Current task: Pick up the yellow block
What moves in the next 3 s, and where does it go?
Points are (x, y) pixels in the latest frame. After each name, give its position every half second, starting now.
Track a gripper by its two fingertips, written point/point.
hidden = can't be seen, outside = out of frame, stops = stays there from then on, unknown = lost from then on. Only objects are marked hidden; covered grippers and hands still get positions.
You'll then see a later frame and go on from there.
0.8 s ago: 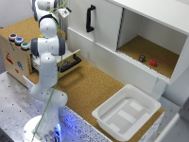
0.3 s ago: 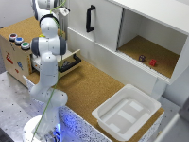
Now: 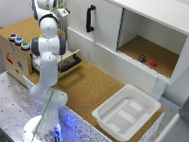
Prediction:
gripper: (50, 25)/(45, 29) (48, 27)/(41, 30) (48, 27)/(41, 30) (47, 29)/(40, 33) (46, 31)/(39, 35) (47, 32)/(42, 34) (46, 32)/(43, 33)

